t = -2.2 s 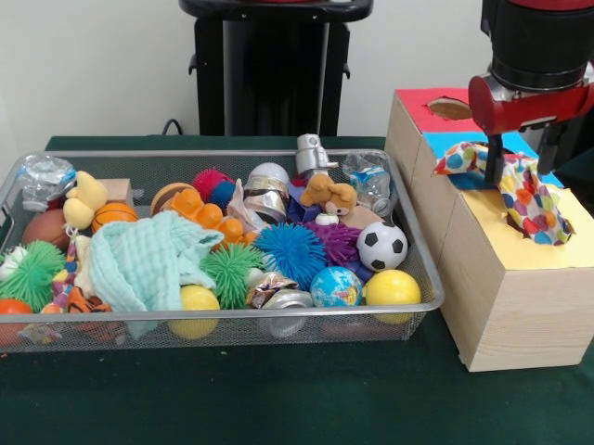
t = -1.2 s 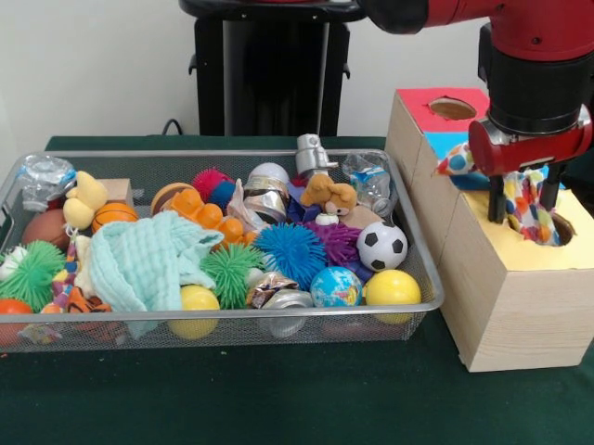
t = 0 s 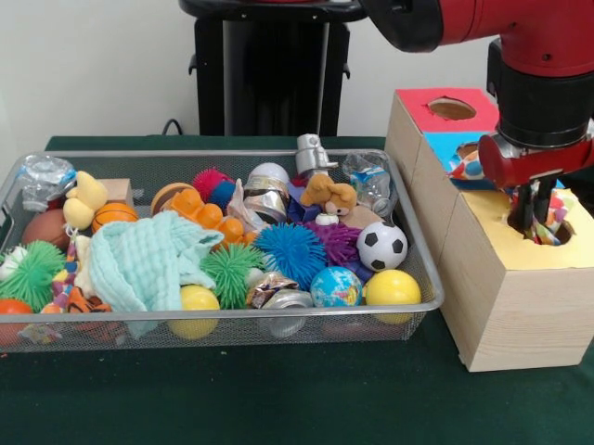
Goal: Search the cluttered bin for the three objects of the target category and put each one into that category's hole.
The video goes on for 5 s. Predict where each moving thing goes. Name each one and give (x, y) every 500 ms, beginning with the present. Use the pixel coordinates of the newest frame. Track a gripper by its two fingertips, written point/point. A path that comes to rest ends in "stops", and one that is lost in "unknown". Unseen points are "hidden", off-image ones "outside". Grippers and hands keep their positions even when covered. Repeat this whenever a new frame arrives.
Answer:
polka-dot wrapping paper: (519, 195) (527, 216) (527, 223) (527, 224) (526, 225) (525, 223) (524, 222) (521, 216) (517, 206) (518, 194) (524, 193)
gripper: (527, 228)/(527, 228) (549, 261)/(549, 261) (548, 286)/(548, 286) (546, 289)/(546, 289) (550, 289)/(550, 289) (549, 287)/(537, 292) (548, 287)/(536, 291) (541, 280)/(528, 284) (542, 258)/(520, 265) (544, 236)/(519, 244) (538, 238)/(524, 242)

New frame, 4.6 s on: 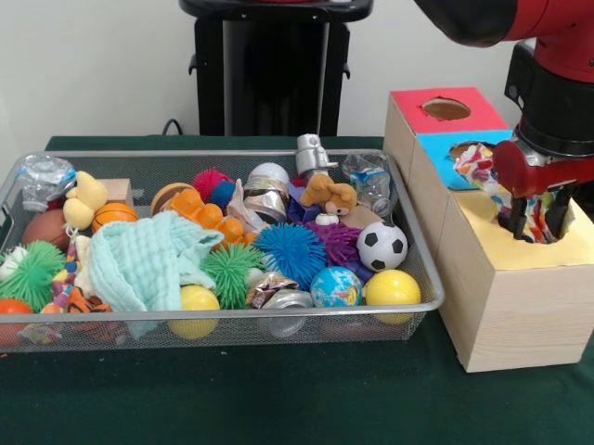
polka-dot wrapping paper: (518, 193) (524, 193) (524, 191) (525, 189) (525, 193) (525, 197) (525, 197) (525, 197) (525, 193) (539, 181) (535, 195)
gripper: (543, 236)/(517, 243) (531, 241)/(531, 241) (530, 241)/(530, 241) (530, 236)/(530, 236) (539, 251)/(539, 251) (540, 252)/(540, 252) (539, 252)/(539, 252) (538, 252)/(538, 252) (539, 243)/(539, 243) (539, 219)/(539, 219) (555, 232)/(555, 232)

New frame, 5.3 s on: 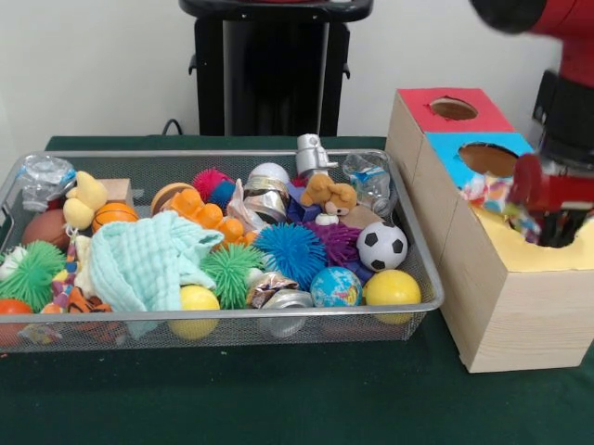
polka-dot wrapping paper: (524, 213) (533, 222) (532, 224) (532, 224) (522, 219) (510, 213) (514, 208) (515, 208) (514, 207) (515, 205) (520, 199)
wooden sorting box with three holes: (498, 232) (500, 233) (500, 234) (500, 234) (493, 234) (484, 233) stops
gripper: (548, 264)/(548, 264) (537, 292)/(537, 292) (533, 293)/(533, 293) (533, 292)/(531, 292) (527, 290)/(523, 290) (513, 277)/(504, 277) (525, 269)/(512, 269) (521, 271)/(517, 271) (523, 270)/(523, 270) (522, 265)/(522, 265) (531, 239)/(531, 239)

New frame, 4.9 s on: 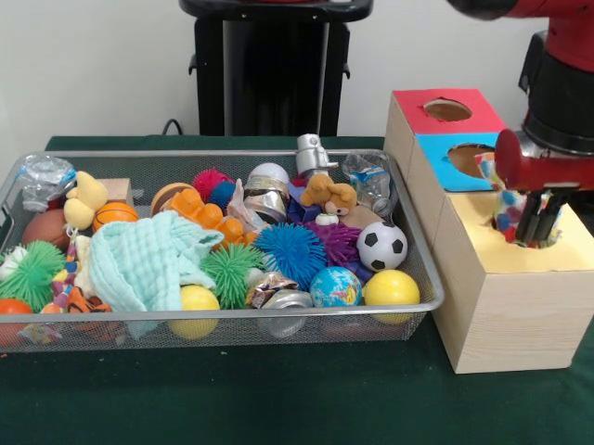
polka-dot wrapping paper: (521, 199) (520, 197) (521, 197) (521, 197) (521, 197) (521, 197) (521, 197) (520, 197) (517, 198) (516, 198) (515, 210)
gripper: (526, 246)/(526, 246) (544, 226)/(544, 226) (547, 221)/(547, 221) (520, 211)/(520, 211) (489, 163)/(489, 163) (494, 146)/(494, 146) (530, 187)/(530, 187) (537, 225)/(537, 225) (526, 239)/(526, 239) (535, 233)/(535, 233) (539, 250)/(539, 250)

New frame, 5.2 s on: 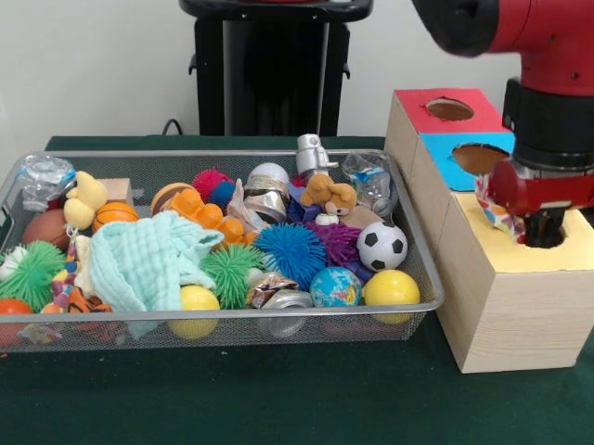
gripper: (532, 271)/(532, 271) (534, 290)/(534, 290) (520, 263)/(520, 263) (485, 160)/(485, 160) (478, 130)/(478, 130) (453, 191)/(453, 191) (389, 233)/(389, 233) (317, 255)/(317, 255) (285, 272)/(285, 272) (285, 267)/(285, 267) (264, 202)/(264, 202)

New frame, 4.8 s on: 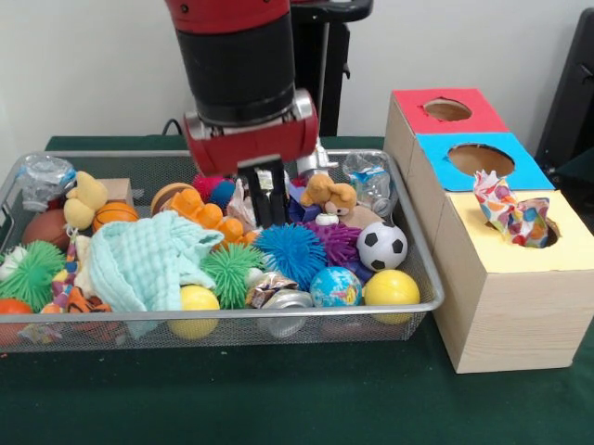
gripper: (271, 235)/(271, 235) (290, 191)/(243, 202) (270, 210)/(216, 222) (211, 276)/(152, 289) (157, 318)/(92, 333) (92, 340)/(23, 356) (28, 287)/outside (36, 243)/outside (98, 266)/(44, 277) (136, 292)/(86, 306) (140, 302)/(91, 317)

